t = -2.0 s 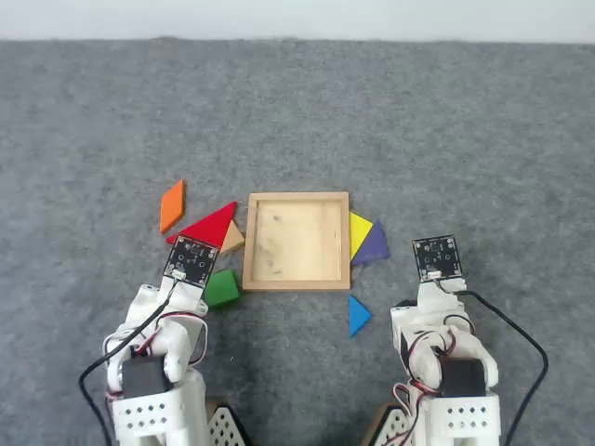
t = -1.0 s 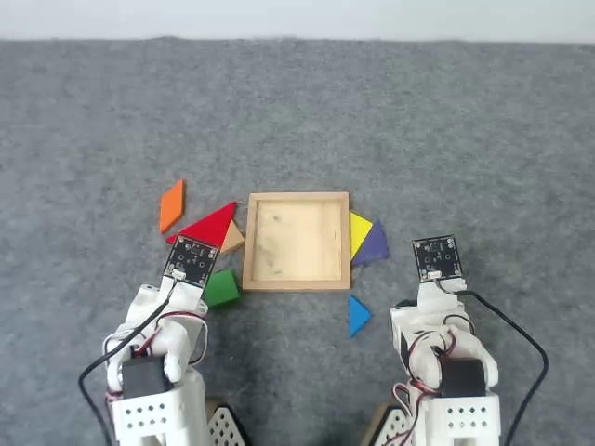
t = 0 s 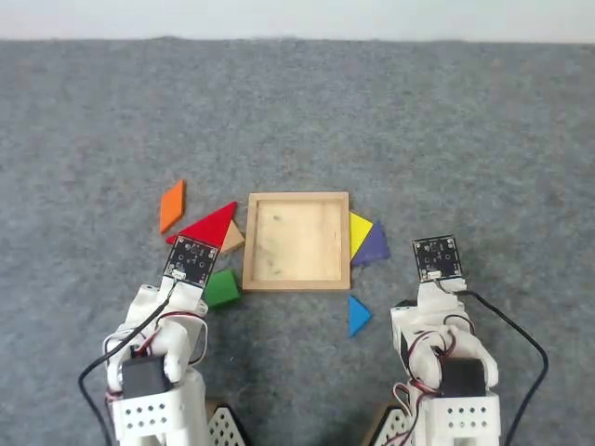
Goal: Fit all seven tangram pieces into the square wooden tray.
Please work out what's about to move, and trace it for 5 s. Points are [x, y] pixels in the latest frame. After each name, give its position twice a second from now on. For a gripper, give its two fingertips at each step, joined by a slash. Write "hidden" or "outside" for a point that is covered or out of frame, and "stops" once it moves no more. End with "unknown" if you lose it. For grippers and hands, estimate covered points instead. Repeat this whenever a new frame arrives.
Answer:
square wooden tray: [297, 242] [297, 242] [297, 242] [297, 242] [297, 242] [297, 241] [293, 241] [272, 229] stops
large red triangle: [208, 230] [208, 230] [208, 230] [208, 230] [208, 230] hidden hidden [185, 234] hidden hidden hidden
small tan triangle: [232, 239] [232, 239] [232, 239] [232, 239] [232, 239] hidden [226, 240] [207, 242] hidden hidden [203, 242]
left gripper: [189, 284]/[195, 286] [189, 284]/[195, 286] [189, 284]/[195, 286] [186, 282]/[193, 284] [180, 263]/[195, 265] [210, 225]/[239, 227] [229, 222]/[252, 225] [213, 219]/[229, 221] [218, 213]/[238, 218] [212, 201]/[235, 202] [210, 203]/[232, 197]
right gripper: [423, 299]/[409, 301] [423, 299]/[409, 301] [421, 291]/[403, 294] [413, 266]/[385, 270] [390, 238]/[354, 242] [383, 242]/[352, 247] [385, 248]/[354, 254] [386, 251]/[355, 256] [385, 249]/[354, 255] [377, 240]/[348, 249] [360, 225]/[333, 237]

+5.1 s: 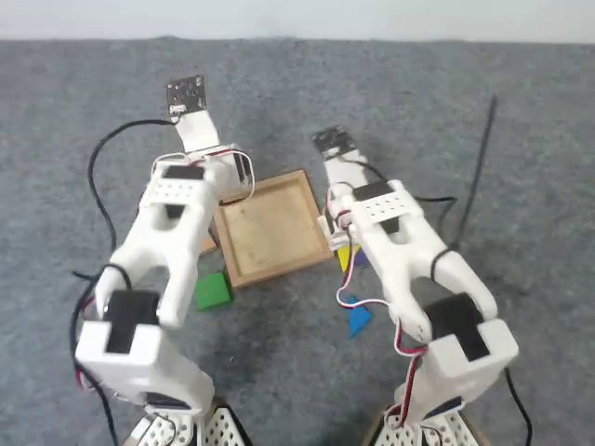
large yellow triangle: [348, 231] [348, 231] [348, 231] [348, 231] [348, 231] [348, 231] [348, 231] [354, 235] [363, 252] stops
purple triangle: [373, 246] [373, 246] [373, 246] [373, 246] hidden hidden [369, 252] [371, 257] [384, 268] [387, 272] hidden
left gripper: [209, 203]/[232, 196] [208, 203]/[226, 196] [206, 200]/[223, 194] [197, 188]/[224, 181] [190, 178]/[226, 169] stops
right gripper: [357, 222]/[330, 235] [353, 221]/[327, 236] [353, 222]/[327, 237] [347, 226]/[323, 240] [344, 231]/[321, 245] [347, 229]/[323, 242] [350, 226]/[326, 239] [358, 222]/[334, 236] [361, 226]/[337, 240] [365, 232]/[339, 248] [364, 248]/[338, 262]

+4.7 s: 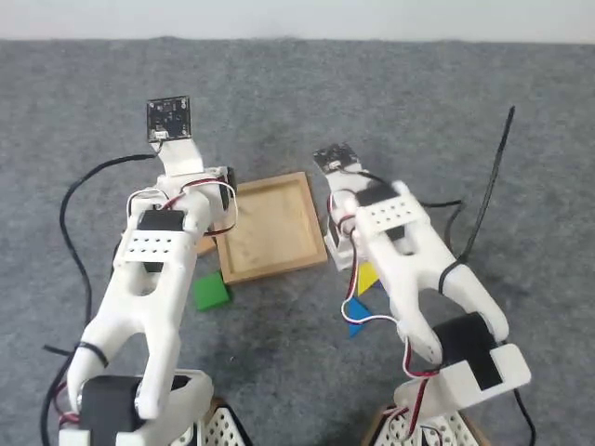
large yellow triangle: [365, 255] [365, 256] [364, 263] [366, 264] stops
purple triangle: [388, 272] hidden hidden hidden hidden hidden [405, 282] hidden hidden hidden hidden
right gripper: [365, 242]/[339, 256] [363, 253]/[337, 266] [361, 252]/[342, 271] [356, 250]/[346, 274] [357, 250]/[349, 276] [365, 252]/[353, 277] [374, 255]/[356, 277] [376, 260]/[358, 281] stops

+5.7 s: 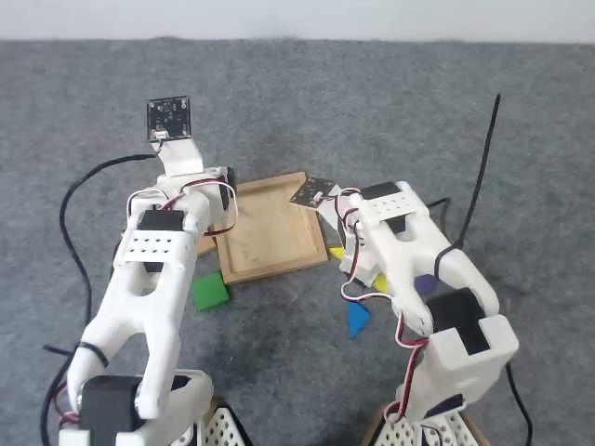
large yellow triangle: [370, 267] [370, 264] [369, 261] [371, 256] [370, 207] [284, 194] [268, 208] [252, 221] [241, 229] [235, 228] [233, 228]
left gripper: [192, 177]/[228, 172] [179, 179]/[214, 172] [166, 180]/[201, 171] [156, 189]/[192, 181] [127, 224]/[160, 217] [108, 247]/[139, 242] [100, 244]/[131, 237] [92, 241]/[122, 232] [88, 239]/[116, 230] stops
right gripper: [372, 257]/[363, 278] [372, 255]/[361, 275] [371, 252]/[360, 271] [371, 247]/[357, 264] [374, 204]/[357, 214] [288, 191]/[271, 200] [276, 200]/[260, 210] [264, 209]/[248, 220] [255, 219]/[240, 231] [252, 228]/[238, 243] [292, 219]/[276, 232]

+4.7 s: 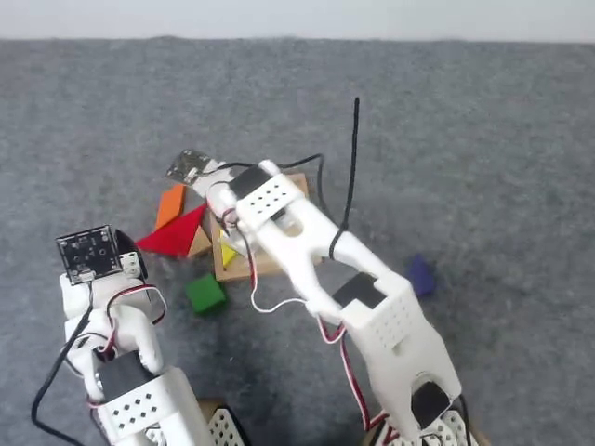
square wooden tray: [263, 228] [263, 228] [263, 228] [267, 229] [283, 238] [293, 242] stops
large yellow triangle: [233, 228] [233, 228] [233, 228] [238, 229] [253, 238] [264, 241] stops
left gripper: [88, 239]/[117, 230] [88, 239]/[117, 230] [91, 238]/[121, 229] [92, 237]/[122, 229] [98, 237]/[128, 229] [119, 229]/[150, 226] [134, 228]/[168, 233] [148, 234]/[191, 251] [157, 227]/[192, 257] [159, 229]/[192, 272] [156, 226]/[190, 272]
right gripper: [251, 232]/[237, 248] [319, 210]/[301, 221] [318, 215]/[299, 226] [318, 223]/[301, 233] [335, 233]/[323, 241] [346, 242]/[334, 249] [346, 246]/[333, 253] [325, 254]/[308, 264] stops

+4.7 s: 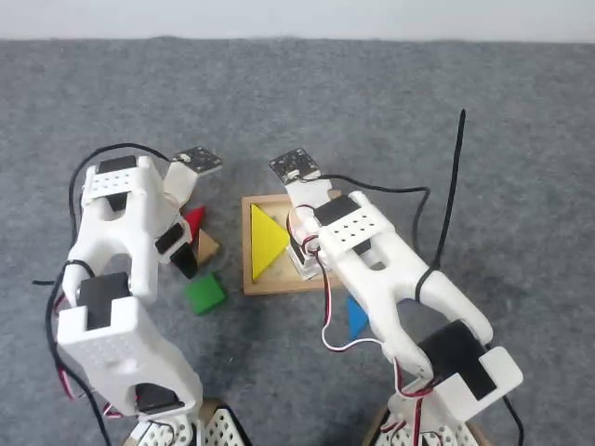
large red triangle: [178, 236] [179, 234] [179, 233] [182, 230] [187, 227] [189, 227] [189, 228] [189, 228] [188, 227] [188, 227] [181, 243]
small tan triangle: [206, 246] [206, 245] [206, 245] [220, 241] stops
left gripper: [158, 230]/[192, 277] [155, 223]/[188, 269] [153, 217]/[185, 261] [153, 215]/[180, 257] [154, 217]/[184, 264] [169, 211]/[206, 256] [174, 205]/[208, 238] [176, 199]/[204, 218] [178, 194]/[202, 206] [181, 191]/[203, 204] [174, 205]/[192, 220]

